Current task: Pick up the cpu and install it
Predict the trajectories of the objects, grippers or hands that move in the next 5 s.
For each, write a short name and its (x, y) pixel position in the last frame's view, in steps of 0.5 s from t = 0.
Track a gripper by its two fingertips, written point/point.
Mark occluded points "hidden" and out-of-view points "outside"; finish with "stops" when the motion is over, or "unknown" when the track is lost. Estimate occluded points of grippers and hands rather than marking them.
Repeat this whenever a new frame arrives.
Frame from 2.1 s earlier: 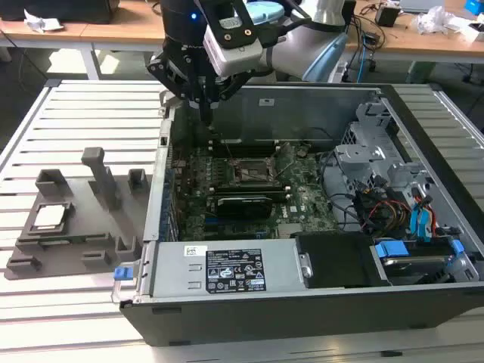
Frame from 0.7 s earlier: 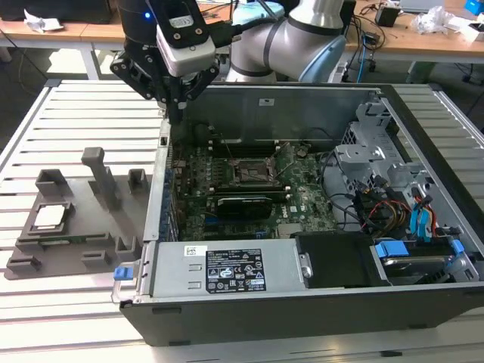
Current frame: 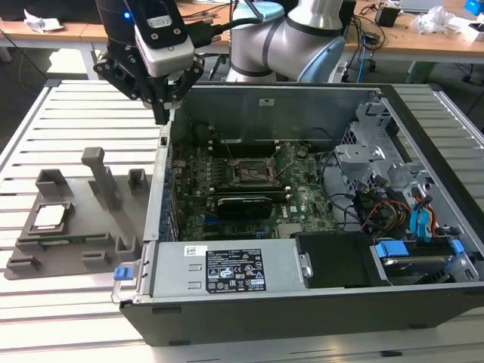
gripper: (166, 139)/(166, 139) (155, 139)/(155, 139) (145, 140)/(145, 140) (136, 140)/(136, 140) (128, 140)/(128, 140) (120, 141)/(120, 141) (110, 141)/(109, 141) (94, 145)/(94, 145) (76, 146)/(75, 146) (58, 148)/(57, 148) (31, 150)/(30, 150)

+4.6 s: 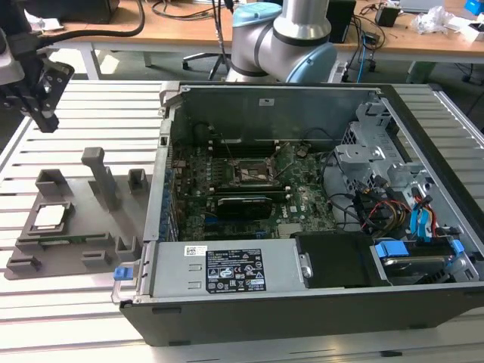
gripper: (54, 148)/(54, 148) (27, 150)/(26, 150) (8, 152)/(8, 152) (6, 154)/(5, 154) (6, 154)/(5, 154) (10, 154)/(1, 154) (19, 154)/outside (23, 155)/outside (24, 154)/outside (25, 157)/outside (28, 160)/outside

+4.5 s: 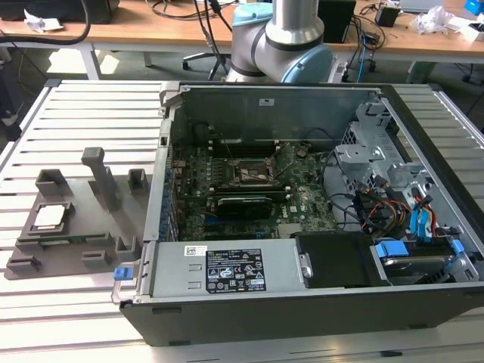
gripper: (25, 157)/outside (28, 160)/outside (30, 163)/outside (33, 167)/outside (35, 170)/outside (36, 172)/outside (38, 175)/(0, 177) (40, 177)/(2, 180) (43, 180)/(5, 183) (45, 184)/(8, 186) (47, 186)/(10, 189)

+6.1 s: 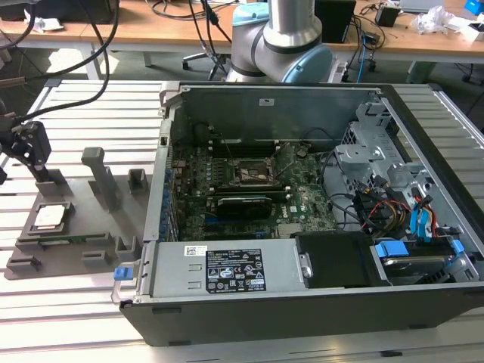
gripper: (51, 192)/(16, 195) (53, 195)/(18, 197) (56, 199)/(21, 201) (58, 201)/(24, 204) (59, 203)/(25, 205) (61, 205)/(27, 208) (66, 211)/(34, 214) (70, 214)/(38, 218) (72, 219)/(40, 222) (75, 223)/(43, 227) (77, 224)/(45, 228)

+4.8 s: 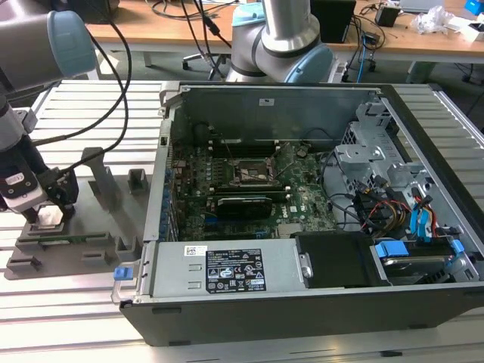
silver square CPU: (49, 216) (49, 216) (49, 216) (49, 216) (49, 216) (49, 216) (49, 216) (49, 216) (48, 216) (45, 212) (40, 206)
gripper: (76, 224)/(45, 228) (77, 224)/(45, 228) (74, 224)/(42, 228) (74, 225)/(42, 229) (74, 225)/(43, 229) (72, 226)/(46, 229) (72, 226)/(46, 229) (72, 226)/(46, 229) (72, 226)/(46, 229) (68, 222)/(43, 225) (64, 216)/(38, 220)

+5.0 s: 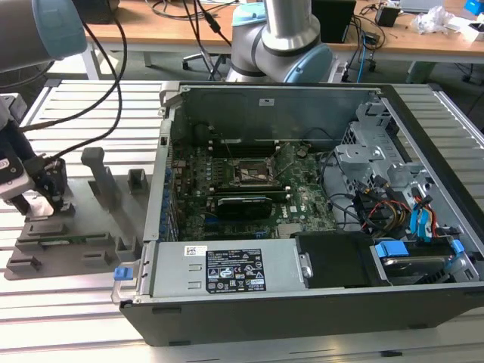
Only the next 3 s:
silver square CPU: (40, 206) (33, 199) (27, 192) (23, 186) (19, 180) (15, 174) (11, 169)
gripper: (64, 216)/(38, 220) (59, 210)/(32, 213) (55, 203)/(26, 207) (51, 199)/(22, 202) (47, 193)/(17, 197) (44, 189)/(14, 192) (40, 184)/(9, 187)

